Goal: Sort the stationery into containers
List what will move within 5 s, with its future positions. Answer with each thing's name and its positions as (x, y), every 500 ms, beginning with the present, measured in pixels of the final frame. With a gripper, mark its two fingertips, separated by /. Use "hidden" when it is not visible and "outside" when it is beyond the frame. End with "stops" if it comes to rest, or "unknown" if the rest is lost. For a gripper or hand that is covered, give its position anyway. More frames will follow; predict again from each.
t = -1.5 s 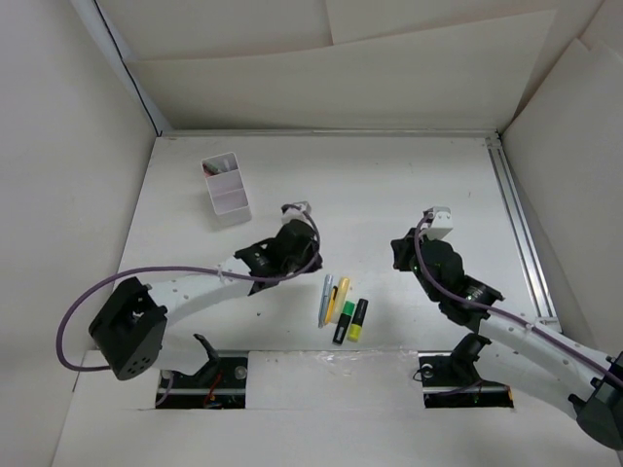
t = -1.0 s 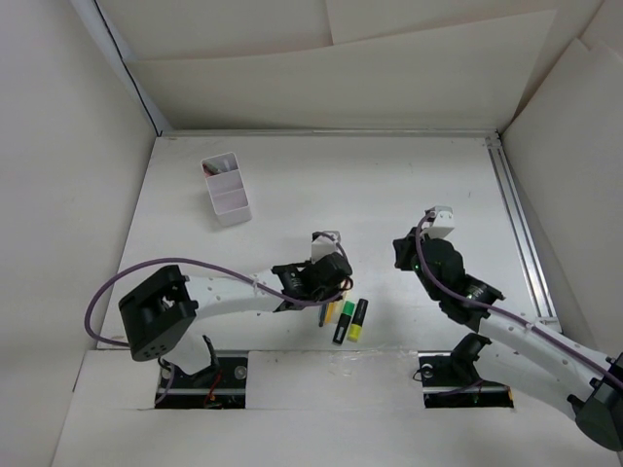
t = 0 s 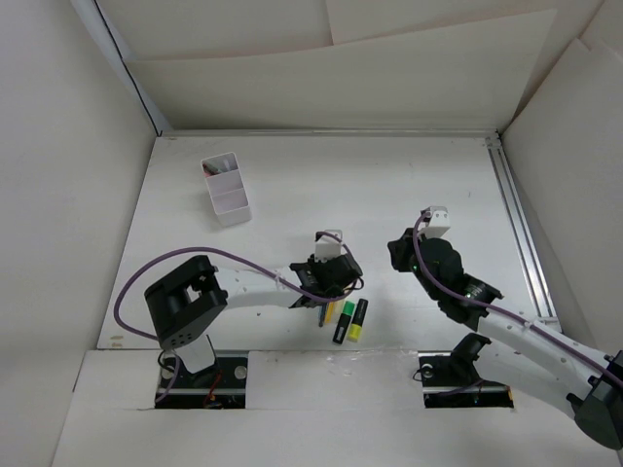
light blue pen: (325, 301) (325, 301) (324, 301) (305, 266) (284, 230) hidden hidden hidden hidden hidden hidden
robot's left gripper: (327, 282)/(336, 282) (323, 280)/(332, 281) (323, 279)/(331, 280) (312, 261)/(318, 260) (246, 195)/(251, 191) (201, 172)/(205, 168) (202, 168)/(206, 164) (210, 171)/(214, 168) (208, 172)/(212, 168) (208, 176)/(214, 171) (221, 168)/(229, 162)

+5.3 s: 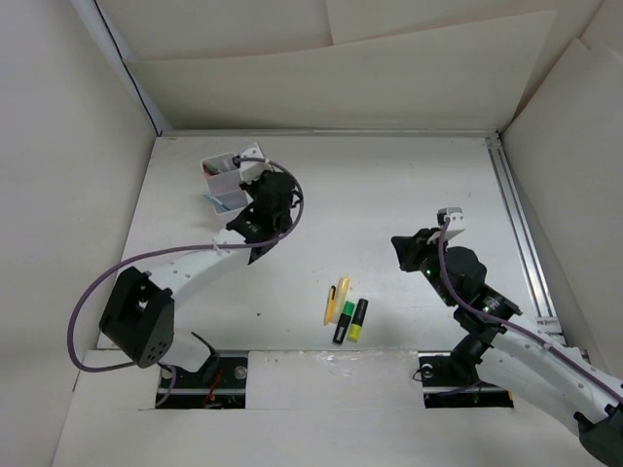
orange utility knife: (330, 305) (330, 305) (326, 304) (322, 303) (322, 302) (324, 297) (288, 244) hidden hidden hidden hidden
robot's left gripper: (266, 174)/(269, 173) (341, 276)/(348, 277) (328, 294)/(336, 295) (319, 289)/(327, 288) (309, 294)/(320, 294) (317, 289)/(320, 289) (308, 229)/(312, 228) (223, 171)/(226, 168) (209, 173)/(212, 170) (212, 175)/(215, 172) (214, 170)/(217, 168)

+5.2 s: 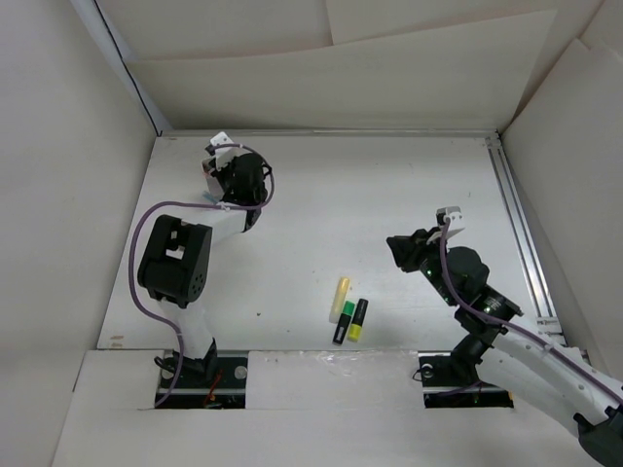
pale yellow highlighter: (339, 300) (339, 300) (339, 300) (339, 300) (339, 300) (339, 300) (339, 300) (339, 299) (345, 296) (345, 297) (341, 287)
robot's left gripper: (215, 169)/(217, 166) (213, 174)/(216, 172) (212, 183)/(217, 179) (212, 183)/(221, 177) (226, 169)/(233, 164) (264, 212)/(267, 211) (321, 232)/(325, 232) (343, 285)/(359, 291) (344, 278)/(360, 283) (351, 283)/(366, 293) (355, 284)/(362, 289)
robot's right gripper: (388, 237)/(393, 237) (390, 236)/(394, 236) (390, 236)/(395, 235) (390, 236)/(395, 235) (390, 236)/(395, 235) (394, 235)/(394, 235) (396, 235)/(401, 235) (398, 236)/(409, 237) stops

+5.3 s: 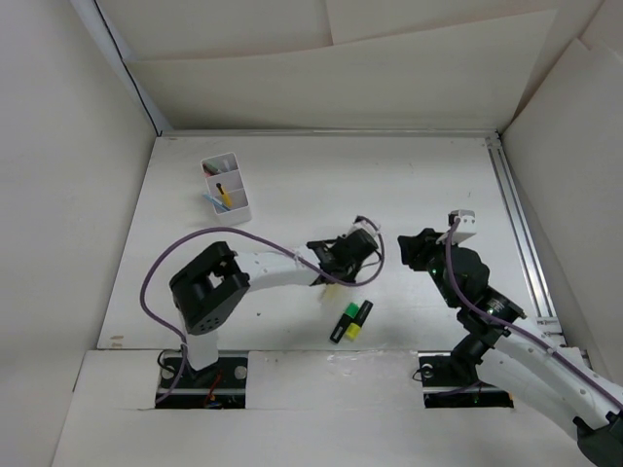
pale yellow highlighter: (338, 279) (249, 188) hidden hidden hidden hidden hidden (218, 186) stops
robot's left gripper: (344, 265)/(351, 269) (246, 168)/(253, 163) (193, 157)/(199, 151) (185, 148)/(192, 142) (188, 150)/(194, 145) (192, 154)/(198, 150) (196, 158)/(202, 154) (195, 163)/(209, 154) (226, 141)/(231, 139) (328, 229)/(334, 230) (348, 303)/(359, 309)

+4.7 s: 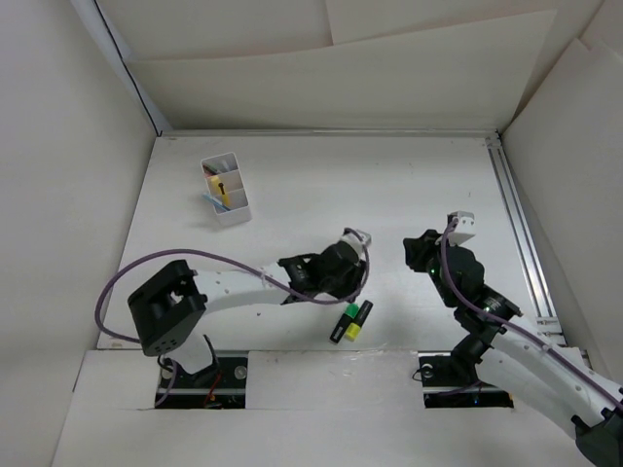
black highlighter with yellow cap: (359, 320) (359, 320) hidden hidden hidden hidden hidden (327, 236) (269, 181) (258, 176) (241, 191)
robot's left gripper: (348, 284)/(359, 290) (344, 307)/(355, 313) (358, 328)/(367, 335) (355, 324)/(369, 334) (352, 324)/(367, 334) (354, 325)/(363, 331) (360, 316)/(368, 320) (319, 239)/(328, 238) (277, 189)/(281, 184) (262, 182)/(261, 175) (243, 197)/(242, 189)

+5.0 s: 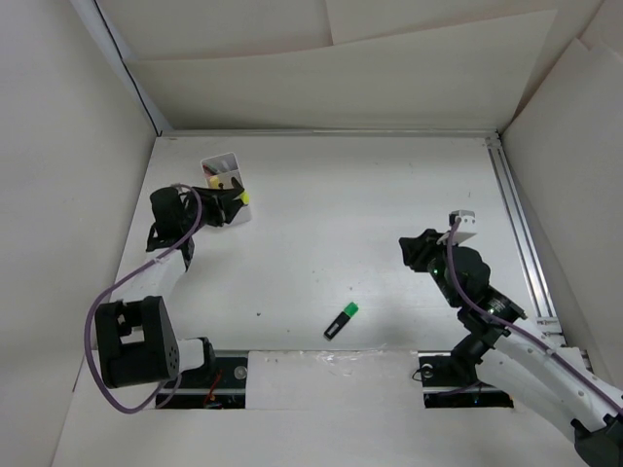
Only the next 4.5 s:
robot's left gripper: (243, 197)/(242, 189) (247, 206)/(245, 198) (244, 194)/(242, 186) (241, 191)/(238, 184) (239, 189)/(237, 181) (240, 191)/(236, 178) (228, 171)/(228, 157) (253, 211)/(255, 210) (269, 266)/(271, 266) (271, 211)/(277, 208)
robot's right gripper: (401, 238)/(410, 238) (399, 239)/(408, 239) (398, 239)/(407, 240) (398, 239)/(407, 240) (398, 239)/(407, 240) (399, 239)/(408, 239) (398, 239)/(407, 240) (390, 247)/(390, 247) (379, 260)/(379, 260) (353, 309)/(358, 306)

